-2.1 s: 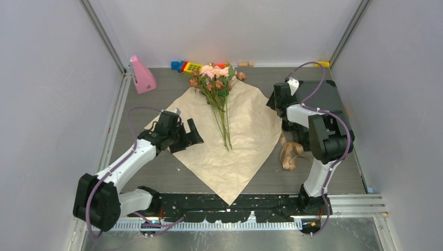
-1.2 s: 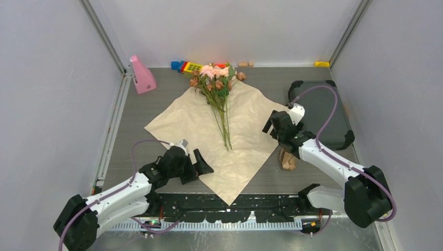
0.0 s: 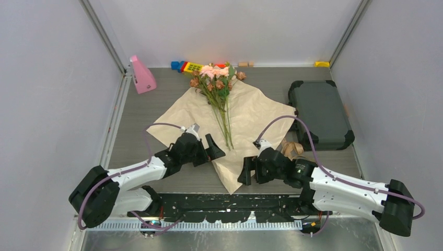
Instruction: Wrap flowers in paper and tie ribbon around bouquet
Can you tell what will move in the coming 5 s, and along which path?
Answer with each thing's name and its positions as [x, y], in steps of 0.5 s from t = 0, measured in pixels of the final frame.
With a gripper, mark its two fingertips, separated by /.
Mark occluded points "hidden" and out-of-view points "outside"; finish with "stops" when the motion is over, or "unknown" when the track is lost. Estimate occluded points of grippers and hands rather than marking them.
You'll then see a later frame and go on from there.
robot's left gripper: [210, 159]/[224, 153] [208, 158]/[223, 153] [188, 160]/[205, 154] [191, 157]/[209, 151] [196, 162]/[215, 158] [195, 162]/[214, 159] [186, 166]/[205, 163] [174, 171]/[194, 168] [174, 168]/[195, 164] [200, 162]/[214, 163] [208, 163]/[222, 165]
robot's right gripper: [239, 180]/[253, 177] [230, 176]/[243, 173] [224, 158]/[239, 155] [233, 181]/[243, 180] [233, 184]/[241, 186] [225, 182]/[234, 180] [225, 179]/[235, 177] [225, 171]/[236, 168] [227, 162]/[241, 160] [230, 143]/[243, 146] [229, 139]/[242, 144]

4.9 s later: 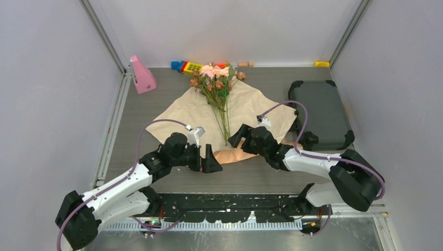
robot's left gripper: [209, 165]/[222, 167] [203, 161]/[220, 160] [204, 158]/[221, 157] [203, 157]/[220, 157] [207, 156]/[224, 157] [205, 158]/[222, 158] [202, 158]/[220, 157] [201, 158]/[219, 158] [214, 158]/[227, 159] [218, 165]/[220, 165] [198, 167]/[201, 166]
robot's right gripper: [229, 140]/[242, 144] [232, 135]/[247, 136] [236, 145]/[252, 139] [242, 149]/[242, 149] [247, 154]/[247, 154] [248, 156]/[248, 156] [253, 145]/[262, 146] [242, 155]/[244, 155] [246, 159]/[248, 159] [250, 159]/[251, 159] [260, 159]/[261, 160]

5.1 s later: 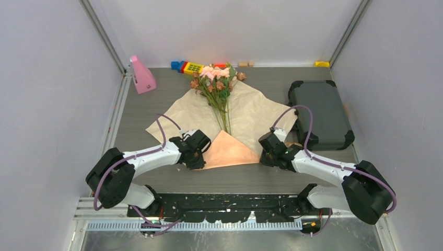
bunch of pink flowers: [219, 96] [219, 96] [219, 96] [218, 96] [218, 97] [217, 98] [217, 98] [217, 98] [217, 98] [216, 98] [208, 104]
robot's left gripper: [198, 167]/[201, 167] [198, 168]/[201, 167] [198, 168]/[201, 167] [198, 167]/[201, 167] [198, 167]/[201, 166] [194, 169]/[199, 167] [168, 172]/[187, 162] [156, 150]/[166, 134] [164, 130]/[169, 117] [180, 132]/[180, 131] [163, 142]/[163, 142]
robot's right gripper: [261, 160]/[262, 160] [233, 151]/[234, 151] [227, 162]/[228, 162] [260, 162]/[261, 163] [265, 156]/[266, 156] [221, 152]/[222, 152] [218, 151]/[219, 151] [217, 151]/[218, 151] [218, 151]/[218, 151] [218, 151]/[218, 151] [209, 161]/[209, 161]

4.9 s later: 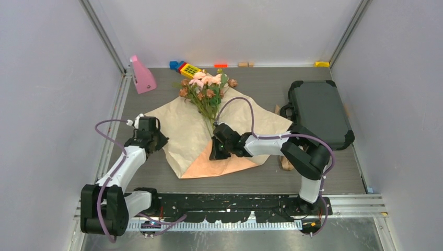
beige and peach wrapping paper: [216, 132] [223, 131] [230, 131] [232, 130] stops
robot's left gripper: [165, 141]/[166, 141] [171, 135]/[172, 135] [194, 122]/[195, 122] [202, 118]/[202, 118] [217, 117]/[217, 117] [228, 129]/[228, 129] [229, 130]/[230, 130] [228, 130]/[231, 130] [217, 124]/[234, 123] [200, 148]/[215, 147] [204, 151]/[215, 151]
robot's right gripper: [211, 159]/[211, 159] [208, 161]/[208, 161] [208, 161]/[208, 161] [221, 159]/[222, 159] [242, 165]/[244, 165] [240, 162]/[245, 163] [236, 150]/[248, 152] [242, 158]/[243, 158] [243, 157]/[243, 157] [243, 157]/[243, 157] [242, 147]/[245, 147]

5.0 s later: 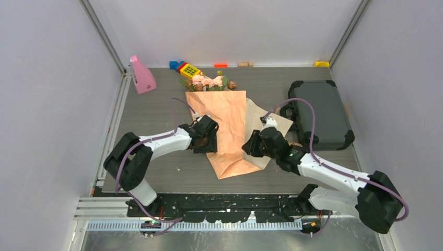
robot's left gripper: [204, 151]/[215, 151] [204, 151]/[215, 150] [201, 146]/[212, 143] [191, 119]/[197, 115] [184, 103]/[187, 102] [177, 100]/[183, 97] [185, 118]/[190, 115] [202, 129]/[202, 128] [204, 133]/[204, 133] stops
robot's right gripper: [243, 148]/[246, 148] [220, 154]/[221, 154] [225, 165]/[226, 165] [226, 165]/[226, 165] [226, 165]/[226, 165] [226, 165]/[226, 165] [230, 163]/[231, 163] [228, 163]/[228, 163] [209, 148]/[210, 148] [205, 151]/[205, 151] [213, 175]/[213, 175]

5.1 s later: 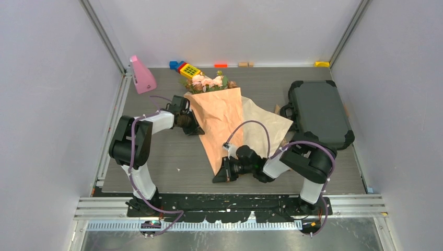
beige and peach wrapping paper: [234, 128] [234, 128] [234, 128] [234, 130] [230, 137] [226, 143] stops
tan ribbon: [293, 154] [293, 154] [293, 154] [293, 154] [291, 150] [289, 146] stops
robot's left gripper: [203, 133]/[203, 133] [200, 134]/[202, 133] [192, 140]/[202, 135] [196, 141]/[205, 136] [199, 138]/[200, 138] [180, 145]/[186, 141] [204, 148]/[207, 147] [215, 160]/[217, 160] [217, 160]/[218, 160] [220, 150]/[221, 150] [224, 139]/[224, 139]
robot's right gripper: [214, 181]/[214, 181] [217, 182]/[218, 182] [223, 141]/[232, 140] [235, 140]/[238, 140] [232, 141]/[234, 141] [220, 152]/[221, 152] [227, 151]/[231, 151] [249, 145]/[266, 152] [262, 156]/[276, 166] [260, 148]/[269, 155] [261, 144]/[267, 149]

